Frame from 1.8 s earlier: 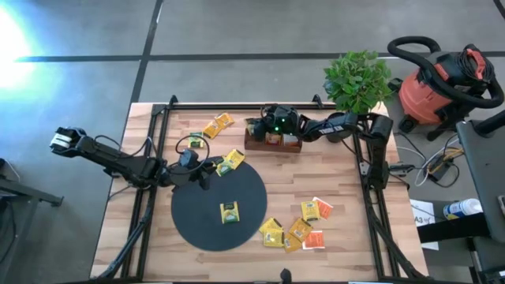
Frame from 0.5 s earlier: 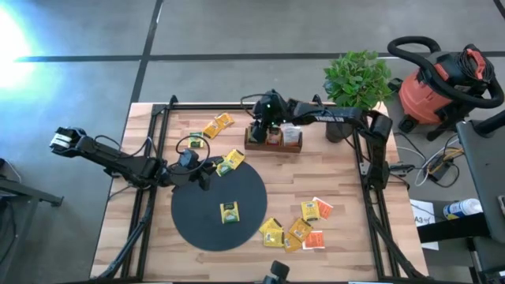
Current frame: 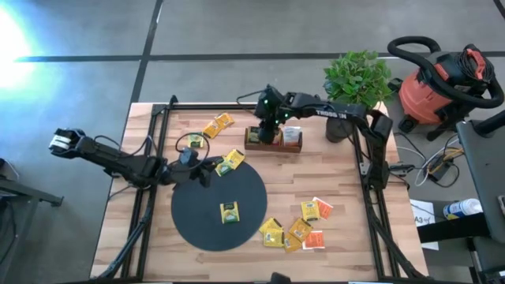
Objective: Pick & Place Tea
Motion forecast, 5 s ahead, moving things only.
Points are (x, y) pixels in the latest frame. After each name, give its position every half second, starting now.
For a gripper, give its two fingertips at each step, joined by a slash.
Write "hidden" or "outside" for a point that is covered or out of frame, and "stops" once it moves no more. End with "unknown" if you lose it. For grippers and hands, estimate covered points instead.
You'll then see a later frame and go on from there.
green and yellow tea bag: (230, 212) (230, 212) (230, 212) (230, 212) (230, 212) (230, 212) (230, 210) (231, 208) (230, 206) (230, 191) (239, 153)
robot's left gripper: (213, 162)/(217, 165) (215, 162)/(218, 164) (216, 174)/(219, 177) (213, 195)/(214, 199) (216, 214)/(218, 219) (223, 220)/(226, 225) (224, 215)/(228, 219) (225, 214)/(228, 218) (226, 211)/(229, 215) (227, 211)/(230, 216) (222, 188)/(226, 192)
robot's right gripper: (258, 131)/(259, 128) (255, 161)/(256, 158) (253, 178)/(253, 175) (242, 191)/(243, 189) (242, 200)/(243, 197) (237, 201)/(239, 199) (236, 207)/(238, 205) (234, 201)/(237, 199) (232, 201)/(234, 199) (234, 197)/(234, 197) (242, 148)/(242, 148)

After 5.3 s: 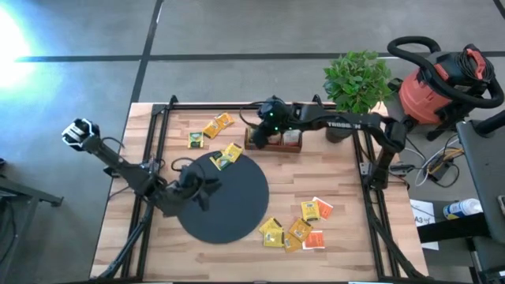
robot's left gripper: (219, 179)/(222, 183) (214, 159)/(218, 161) (215, 144)/(219, 146) (214, 138)/(219, 140) (214, 139)/(219, 141) (215, 140)/(219, 142) (214, 140)/(219, 142) (214, 140)/(218, 143) (214, 140)/(218, 143) (208, 148)/(213, 149) (212, 156)/(216, 158)
robot's right gripper: (256, 130)/(256, 130) (257, 128)/(257, 128) (258, 130)/(258, 130) (259, 131)/(259, 131) (253, 134)/(253, 134) (255, 133)/(255, 133) (256, 139)/(256, 138) (254, 138)/(256, 133) (252, 128)/(254, 123) (251, 147)/(252, 143) (242, 157)/(244, 153)

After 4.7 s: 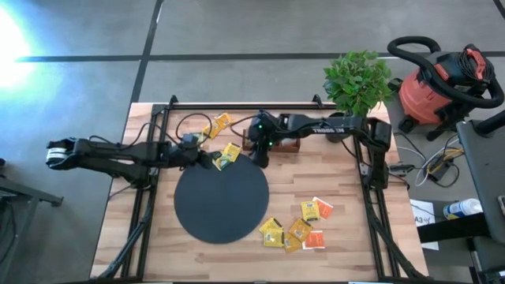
green and yellow tea bag: (221, 160) (221, 160) (223, 162) (226, 168) (225, 174) (226, 175) (229, 177) (229, 177) (231, 179) (234, 181) (233, 175)
yellow tea bag: (231, 152) (231, 152) (232, 154) (233, 157) (232, 159) (234, 160) (235, 163) (235, 163) (237, 163) (241, 165) hidden
round black mat: (222, 197) (222, 197) (222, 200) (223, 205) (223, 209) (224, 210) (225, 212) stops
yellow tea bag: (274, 237) (274, 237) (274, 238) (276, 241) (277, 242) (279, 244) (280, 246) (280, 246) (281, 247) stops
yellow tea bag: (271, 228) (271, 228) (271, 229) (273, 231) (273, 232) (275, 234) (276, 236) (276, 236) (277, 237) stops
robot's left gripper: (207, 154)/(212, 155) (211, 159)/(215, 161) (222, 163)/(226, 165) (225, 175)/(229, 178) (208, 163)/(212, 165) (210, 171)/(215, 173) (215, 171)/(219, 173) (214, 174)/(218, 176) (221, 176)/(225, 178) (226, 178)/(230, 180) (229, 175)/(233, 176)
robot's right gripper: (249, 155)/(250, 151) (240, 158)/(243, 154) (240, 158)/(242, 155) (241, 157)/(243, 154) (241, 165)/(243, 162) (238, 177)/(241, 175) stops

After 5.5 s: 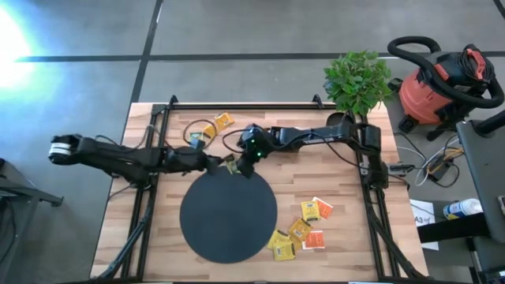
green and yellow tea bag: (230, 164) (227, 138) (223, 132) (225, 130) (226, 129) (226, 129) (226, 129) (227, 130) (228, 131) (228, 134) (231, 139)
robot's left gripper: (221, 159)/(224, 160) (215, 151)/(219, 153) (216, 147)/(219, 149) (215, 151)/(216, 155) (213, 137)/(215, 141) (219, 136)/(221, 140) (225, 136)/(227, 140) (229, 140)/(229, 140) (229, 141)/(229, 141) (228, 142)/(228, 142) (229, 146)/(229, 146)
robot's right gripper: (237, 163)/(237, 163) (232, 139)/(232, 139) (228, 134)/(228, 134) (230, 135)/(230, 135) (232, 130)/(232, 130) (232, 130)/(232, 130) (232, 131)/(232, 131) (232, 132)/(232, 132) (233, 134)/(233, 134) (241, 137)/(241, 132) (242, 122)/(242, 114)

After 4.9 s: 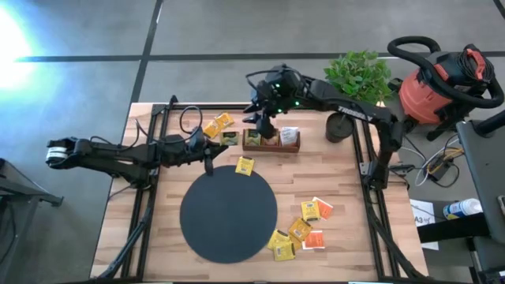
green and yellow tea bag: (230, 138) (238, 140) (244, 139) (245, 139) (247, 138) (250, 138) stops
robot's left gripper: (229, 146)/(229, 146) (235, 147)/(235, 147) (243, 145)/(243, 145) (244, 145)/(244, 145) (243, 143)/(243, 144) (234, 143)/(237, 148) (230, 145)/(234, 150) stops
robot's right gripper: (244, 121)/(244, 114) (242, 131)/(242, 124) (244, 141)/(243, 133) (246, 141)/(246, 136) (248, 137)/(248, 137) (251, 132)/(251, 132) (253, 136)/(253, 136) (254, 137)/(254, 137) (254, 141)/(254, 141) (254, 136)/(254, 134) (252, 135)/(252, 133)

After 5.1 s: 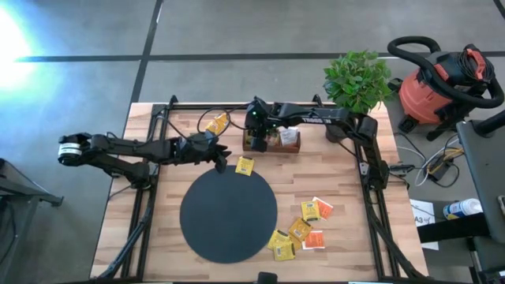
green and yellow tea bag: hidden hidden hidden (196, 140) (196, 140) (198, 142) (203, 148) (208, 154) (213, 157) (218, 158) (222, 159)
robot's left gripper: (228, 148)/(231, 152) (228, 151)/(232, 155) (222, 148)/(226, 151) (194, 141)/(200, 142) (195, 136)/(200, 136) (193, 139)/(198, 140) (201, 149)/(206, 150) (211, 151)/(216, 152) (205, 145)/(211, 147) (206, 152)/(211, 153) (210, 160)/(215, 161)
robot's right gripper: (251, 134)/(251, 132) (250, 131)/(250, 129) (251, 135)/(251, 133) (236, 152)/(237, 150) (234, 155)/(235, 153) (228, 153)/(229, 151) (228, 152)/(229, 151) (229, 153)/(229, 152) (229, 156)/(230, 155) (231, 159)/(232, 157) (233, 160)/(234, 159)

